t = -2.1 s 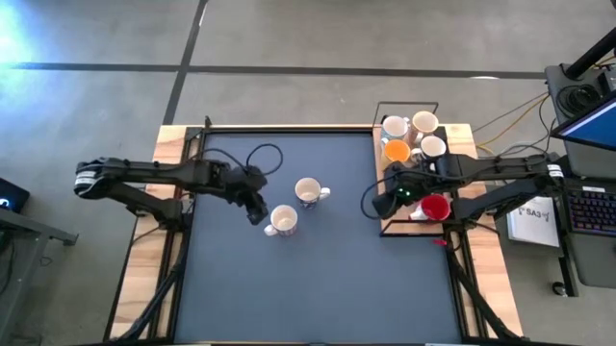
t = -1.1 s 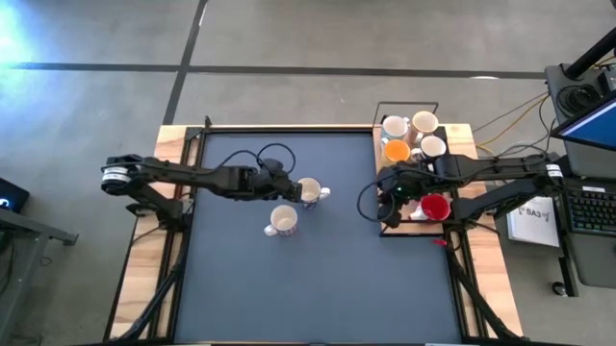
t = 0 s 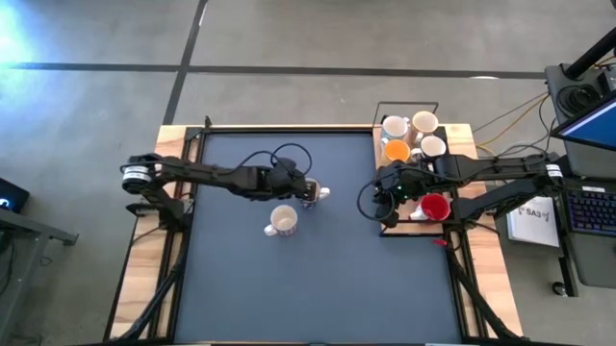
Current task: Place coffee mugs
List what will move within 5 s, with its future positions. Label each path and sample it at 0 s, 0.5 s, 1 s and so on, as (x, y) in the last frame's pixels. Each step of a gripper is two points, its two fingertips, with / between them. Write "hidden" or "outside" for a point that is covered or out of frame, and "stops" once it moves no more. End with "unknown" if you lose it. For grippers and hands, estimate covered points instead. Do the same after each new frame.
white mug with blue pattern: (309, 193) (319, 194) (328, 196) (339, 189) (349, 180) stops
white mug with faint print: (283, 221) (283, 221) (283, 221) (283, 221) (283, 221) (283, 221) (283, 221) (286, 221) (299, 220) (313, 220) (327, 216)
robot's left gripper: (300, 184)/(306, 185) (294, 186)/(300, 187) (313, 186)/(313, 186) (334, 181)/(334, 181) (340, 171)/(341, 171) (338, 171)/(341, 173) (293, 185)/(297, 189) (269, 211)/(274, 214) (275, 212)/(280, 214) (299, 211)/(300, 211) (322, 207)/(323, 207)

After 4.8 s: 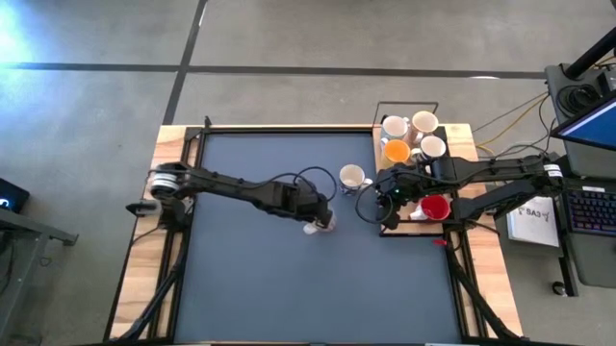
white mug with faint print: (321, 219) (334, 212) (338, 209) stops
robot's left gripper: (312, 210)/(313, 210) (330, 202)/(331, 202) (333, 198)/(333, 199) (329, 196)/(334, 199) (319, 186)/(325, 191) (295, 176)/(301, 182) (275, 168)/(281, 175) stops
robot's right gripper: (377, 202)/(377, 200) (377, 202)/(378, 200) (374, 202)/(375, 199) (373, 202)/(374, 199) (364, 195)/(365, 193) (357, 194)/(358, 191) (357, 192)/(357, 189) (358, 189)/(358, 187) (355, 187)/(355, 185) stops

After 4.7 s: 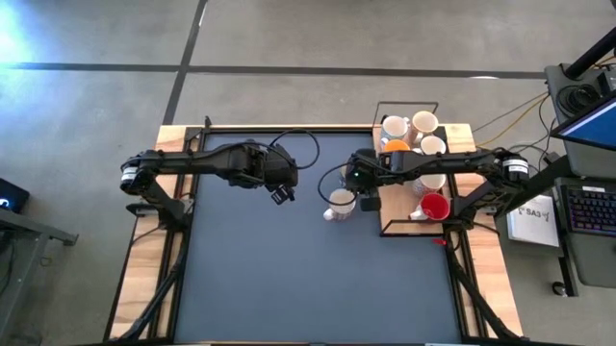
white mug with blue pattern: (353, 179) (356, 178) (360, 178) (367, 183) (382, 185) (398, 184) stops
robot's left gripper: (271, 166)/(277, 173) (271, 166)/(277, 173) (271, 166)/(276, 173) (261, 161)/(266, 169) (243, 147)/(248, 154) (240, 141)/(246, 149) (240, 141)/(246, 149) (240, 141)/(246, 148) (240, 142)/(246, 149) (240, 144)/(247, 151) (240, 147)/(246, 153)
robot's right gripper: (357, 183)/(356, 181) (355, 185)/(355, 184) (362, 186)/(362, 186) (362, 185)/(362, 185) (370, 185)/(370, 185) (386, 185)/(386, 184) (389, 183)/(389, 183) stops

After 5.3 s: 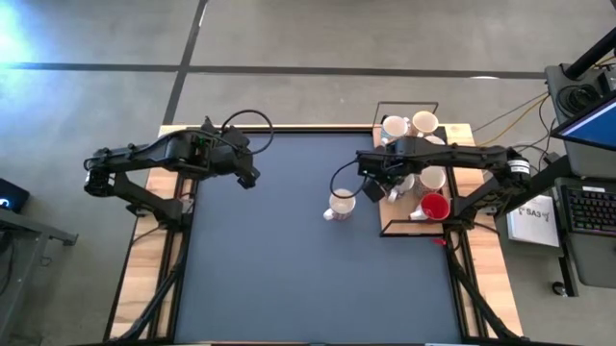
white mug with faint print: (340, 205) (340, 205) (340, 205) (339, 205) (339, 206) (345, 204) (352, 202) (367, 202) (380, 205) (387, 207) (391, 208)
robot's left gripper: (240, 147)/(246, 153) (239, 147)/(246, 153) (240, 155)/(247, 161) (236, 163)/(241, 171) (228, 162)/(233, 170) stops
robot's right gripper: (387, 181)/(390, 178) (362, 186)/(365, 182) (353, 210)/(354, 206) (336, 219)/(337, 215) (337, 212)/(339, 208) (338, 214)/(339, 209) (352, 216)/(352, 216) (369, 214)/(369, 214) (382, 220)/(382, 220) (387, 222)/(387, 221) (388, 221)/(389, 219)

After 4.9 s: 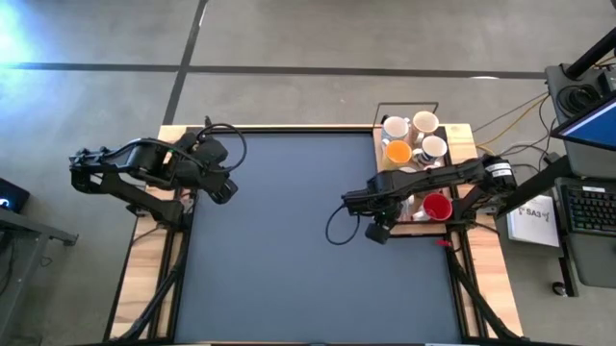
white mug with faint print: (391, 208) (393, 208) (393, 208) (393, 208) (394, 209) (396, 210) (400, 211) stops
robot's left gripper: (226, 159)/(232, 166) (226, 159)/(232, 166) (226, 159)/(232, 166) (226, 159)/(232, 166) (226, 159)/(232, 166) (225, 159)/(231, 166) (225, 159)/(231, 166) (224, 159)/(230, 166) (210, 161)/(217, 167) (238, 180)/(242, 186) (259, 193)/(262, 199)
robot's right gripper: (389, 220)/(389, 219) (388, 221)/(388, 220) (388, 221)/(389, 219) (385, 220)/(387, 216) (366, 207)/(368, 203) (379, 205)/(381, 201) (387, 208)/(388, 204) (384, 207)/(385, 204) (364, 194)/(365, 190) (377, 198)/(378, 194) (385, 207)/(385, 204)

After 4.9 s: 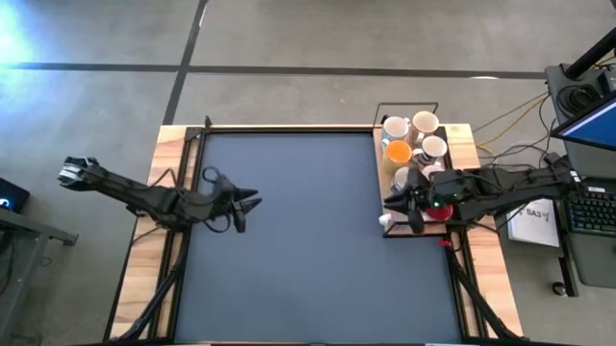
robot's left gripper: (258, 191)/(261, 197) (259, 195)/(262, 200) (259, 195)/(262, 200) (259, 197)/(262, 202) (260, 199)/(264, 204) (261, 201)/(265, 206) (264, 209)/(267, 215) (265, 221)/(266, 228) (256, 218)/(257, 225) (251, 213)/(251, 220) (248, 208)/(248, 215)
robot's right gripper: (384, 204)/(384, 201) (391, 207)/(390, 204) (405, 198)/(404, 194) (402, 199)/(400, 195) stops

